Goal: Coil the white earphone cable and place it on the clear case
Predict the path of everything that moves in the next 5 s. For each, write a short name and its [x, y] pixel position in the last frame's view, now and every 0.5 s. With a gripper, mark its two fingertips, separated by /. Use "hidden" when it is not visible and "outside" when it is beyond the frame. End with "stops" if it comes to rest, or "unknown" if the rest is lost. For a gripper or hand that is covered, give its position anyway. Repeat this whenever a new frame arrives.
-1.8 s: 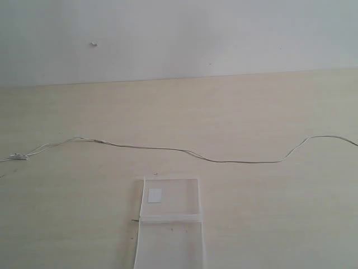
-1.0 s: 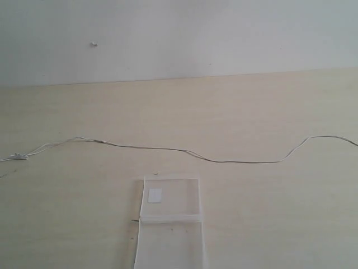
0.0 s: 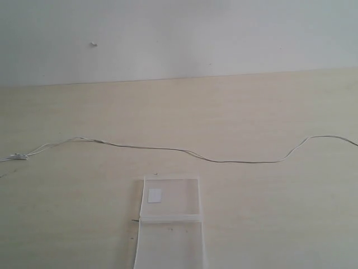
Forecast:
robot's right gripper: outside outside outside outside [230, 82]/[232, 76] [189, 152]/[196, 124] [186, 159]/[192, 132] [185, 155]/[194, 129] [188, 158]/[198, 132] [196, 154]/[207, 131] [186, 159]/[194, 139]

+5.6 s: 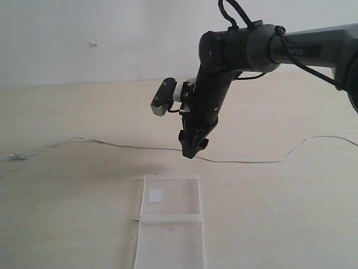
white earphone cable: [172, 149] [172, 149] [172, 149] [173, 151] [176, 136] [169, 116] [181, 103] [199, 91] [214, 88] [225, 90] [222, 84]
robot's right gripper: [187, 158]/[195, 137] [187, 163]/[194, 145] [187, 162]/[192, 149] [198, 160]/[198, 159] [203, 114]/[203, 114] [209, 59]/[209, 59] [194, 7]/[195, 7] outside outside outside outside

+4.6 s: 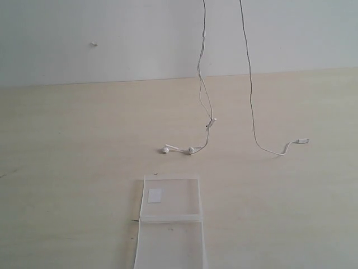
white earphone cable: [227, 91] [221, 83] [218, 81] [210, 82] [202, 82] [212, 83] [205, 82] [214, 83] [208, 83] stops
robot's left gripper: outside outside outside outside [53, 77]/[53, 77] [157, 81]/[157, 81] [177, 70]/[177, 70] [194, 77]/[207, 83] [188, 74]/[226, 84] [194, 77]/[230, 86] [196, 82]/[215, 87]

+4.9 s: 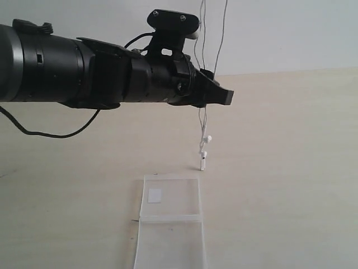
white earphone cable: [205, 83] [204, 80] [201, 80] [208, 82] [206, 74] [208, 68] [218, 63] [227, 57] [224, 61] [218, 68] [215, 76]
robot's left gripper: [195, 81]/[218, 87] [192, 81]/[219, 88] [198, 83]/[215, 87] [199, 83]/[219, 88] [205, 77]/[207, 77] [196, 60]/[197, 61] [184, 38]/[186, 39] outside [185, 33]/[187, 34] [189, 55]/[190, 55] [183, 22]/[185, 22]

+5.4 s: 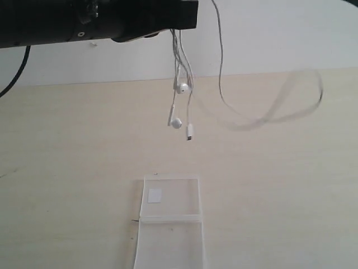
white earphone cable: [215, 84] [150, 70] [133, 84] [128, 76] [124, 70] [120, 64] [142, 77] [144, 77] [145, 78] [152, 85] [161, 78]
robot's left gripper: [183, 1]/[185, 1] outside outside outside outside outside outside outside outside outside outside
robot's right gripper: outside [267, 25]/[306, 17] [223, 33]/[255, 18] [159, 65]/[184, 39] [146, 82]/[168, 53] [141, 83]/[162, 53] [133, 91]/[168, 48] [130, 92]/[168, 47] [123, 95]/[159, 47] [123, 95]/[159, 47] [123, 97]/[154, 54]

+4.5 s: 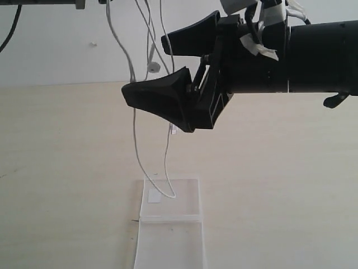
white earphone cable: [152, 85] [161, 78] [158, 76] [166, 80] [161, 70] [157, 61] [165, 65] [169, 72] [167, 72] [173, 78] [173, 77]
robot's right gripper: [123, 95]/[159, 47] [123, 97]/[154, 54] [126, 93]/[152, 57] [126, 92]/[151, 57] [126, 92]/[152, 58] [126, 92]/[152, 58] [132, 90]/[159, 58] [132, 90]/[159, 58] [132, 89]/[159, 58] [132, 89]/[159, 58] [148, 75]/[154, 68]

